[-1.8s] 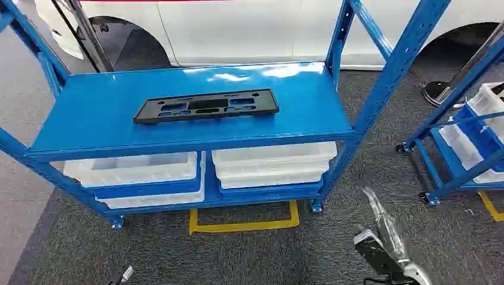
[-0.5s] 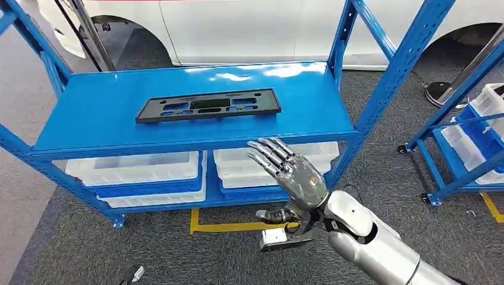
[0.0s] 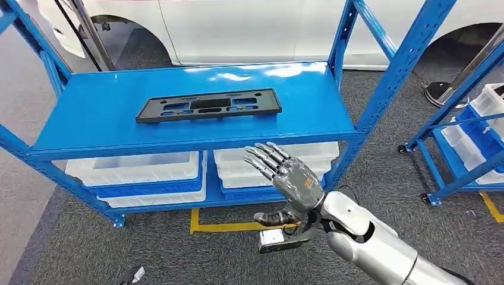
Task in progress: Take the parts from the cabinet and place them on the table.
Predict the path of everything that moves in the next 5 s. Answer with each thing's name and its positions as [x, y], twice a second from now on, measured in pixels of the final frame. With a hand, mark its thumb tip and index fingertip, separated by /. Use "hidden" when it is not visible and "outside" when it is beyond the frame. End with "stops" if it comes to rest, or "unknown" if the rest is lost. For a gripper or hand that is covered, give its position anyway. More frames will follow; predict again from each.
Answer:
black license plate holder: [209, 106] [212, 105] [204, 111] [204, 120] [203, 134] [200, 150] [199, 166] [193, 179] [198, 182] stops
right robot hand: [254, 217]/[243, 158] [254, 218]/[243, 161] [254, 218]/[243, 161] [253, 218]/[241, 161] [252, 217]/[239, 159] [250, 217]/[237, 159] [241, 218]/[228, 159] [227, 221]/[212, 162] [213, 231]/[191, 177] [200, 242]/[167, 196] [190, 243]/[156, 200]

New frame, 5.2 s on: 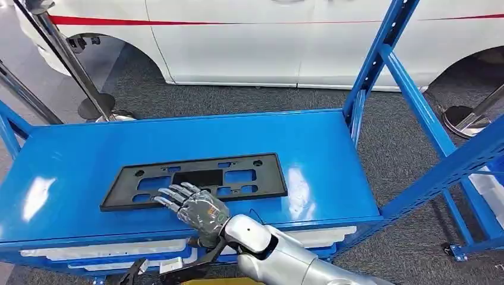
black license plate holder: [196, 182] [196, 182] [196, 182] [196, 182] [197, 182] [198, 182] [189, 183] [153, 183] [112, 178] [112, 171] [159, 156]
right robot hand: [187, 241]/[154, 198] [195, 226]/[166, 184] [203, 212]/[179, 173] [214, 205]/[191, 169] [221, 200]/[201, 170] [224, 199]/[212, 182] [214, 202]/[203, 187] [192, 202]/[179, 187] [169, 196]/[152, 179] [176, 189]/[157, 171] [223, 177]/[207, 158]

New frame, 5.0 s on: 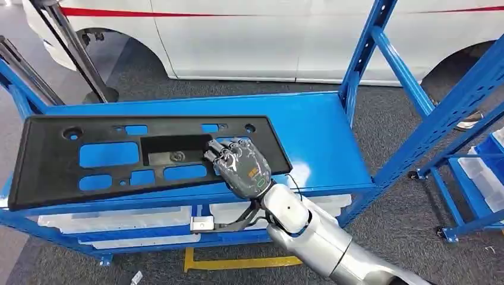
black license plate holder: [159, 156] [151, 158] [134, 156] [106, 155] [93, 158] [92, 157] [91, 158] [95, 159] [101, 158] stops
right robot hand: [223, 177]/[207, 158] [219, 178]/[202, 157] [210, 176]/[191, 153] [185, 178]/[165, 156] [172, 180]/[151, 158] [171, 179]/[150, 158] [171, 180]/[150, 158] [174, 181]/[153, 158] [178, 180]/[158, 158] stops

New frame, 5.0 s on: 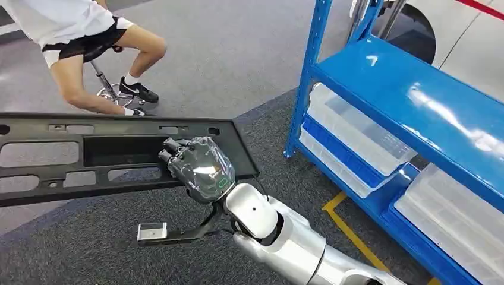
black license plate holder: [105, 157] [142, 161] [146, 160] [144, 158] [142, 156] [138, 153] [133, 151] [128, 149] [130, 149] [142, 152] [147, 151]
right robot hand: [180, 180]/[161, 158] [214, 184]/[198, 164] [220, 184]/[203, 165] [218, 183]/[201, 163] [215, 182]/[199, 162] [212, 181]/[195, 161] [206, 180]/[190, 158] [201, 178]/[184, 156] [200, 177]/[183, 155] [204, 174]/[187, 153] [202, 166]/[185, 147]

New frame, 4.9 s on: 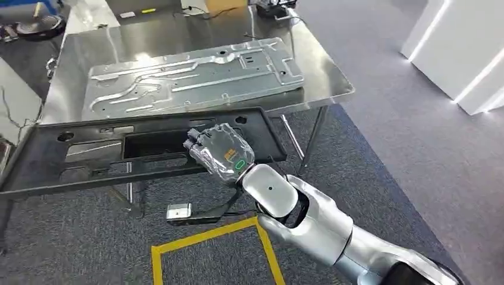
black license plate holder: [148, 151] [144, 150] [148, 150] [146, 153] [144, 156] [142, 156] [154, 147] [167, 145] [172, 145] [197, 137] [213, 135]
right robot hand: [202, 166]/[186, 147] [198, 166]/[182, 146] [202, 165]/[185, 146] [200, 167]/[183, 149] [198, 170]/[181, 151] [196, 170]/[179, 150] [206, 163]/[190, 144] [215, 161]/[198, 143] [218, 161]/[201, 142] [236, 156]/[221, 137] [248, 155]/[234, 137]

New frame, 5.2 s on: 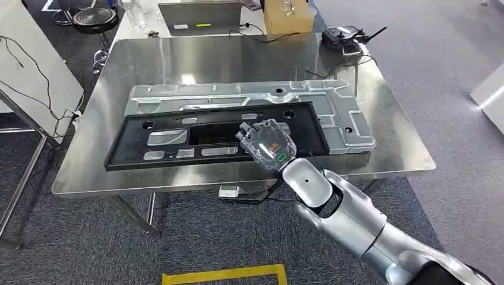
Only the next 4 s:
black license plate holder: [217, 135] [212, 139] [207, 143] [200, 151] [193, 159] [189, 168] [197, 180] [200, 184] [200, 184]
right robot hand: [251, 156]/[238, 138] [246, 159]/[233, 141] [241, 162]/[228, 145] [235, 169]/[221, 151] [228, 176]/[214, 158] [224, 185]/[210, 167] [222, 200]/[207, 171] [209, 211]/[195, 164] [202, 213]/[194, 161]

